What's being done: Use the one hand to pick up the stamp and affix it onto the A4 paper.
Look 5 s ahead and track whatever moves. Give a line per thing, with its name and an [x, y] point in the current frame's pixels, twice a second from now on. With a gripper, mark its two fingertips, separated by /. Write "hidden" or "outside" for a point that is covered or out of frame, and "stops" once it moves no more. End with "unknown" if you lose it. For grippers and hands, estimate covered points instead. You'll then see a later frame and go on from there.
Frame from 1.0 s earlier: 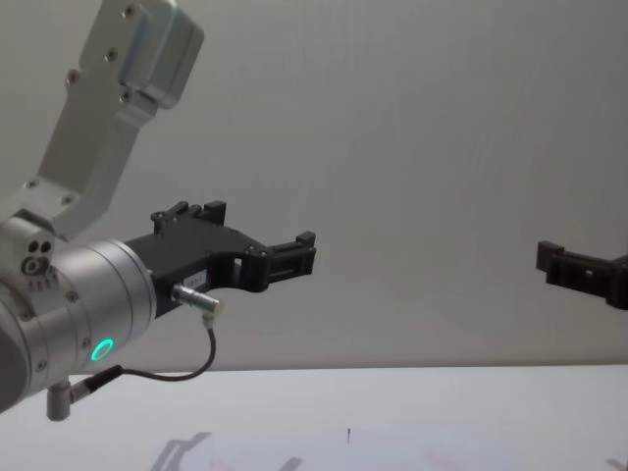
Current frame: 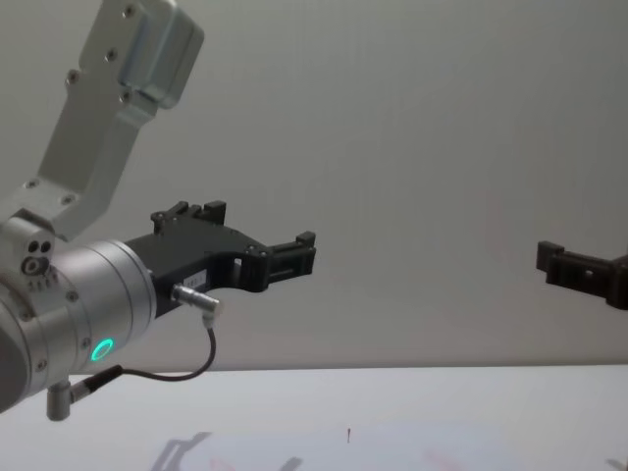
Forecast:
wooden stamp: hidden hidden hidden hidden hidden hidden [626, 469] [619, 455] [587, 416] [494, 371] [407, 388]
robot's right gripper: [534, 261]/[620, 245] [558, 275]/outside outside outside [601, 465]/outside outside outside outside [559, 411]/[576, 404] [461, 359]/[476, 352] [365, 388]/[377, 380]

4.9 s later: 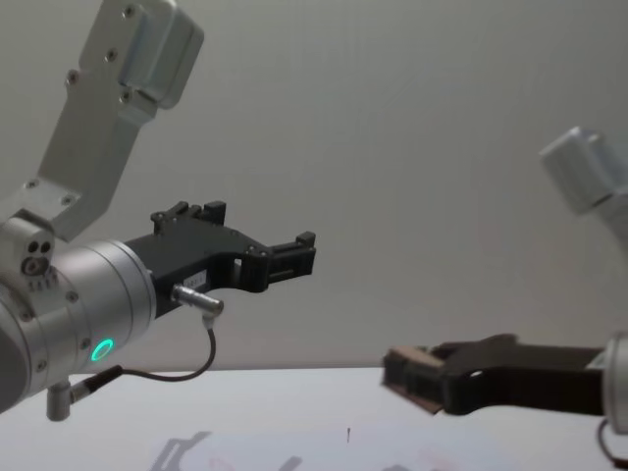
wooden stamp: [415, 379] [377, 424] [339, 469] [346, 421] [369, 350] [457, 315] [566, 353] [602, 399] [620, 443] hidden [623, 467]
robot's right gripper: [382, 375]/[394, 367] [324, 468]/[335, 457] outside outside/[320, 467] [334, 344]/[346, 334] [421, 301]/[435, 294] [541, 347]/[558, 342] [596, 414]/[613, 409] [609, 453]/[626, 448] outside outside

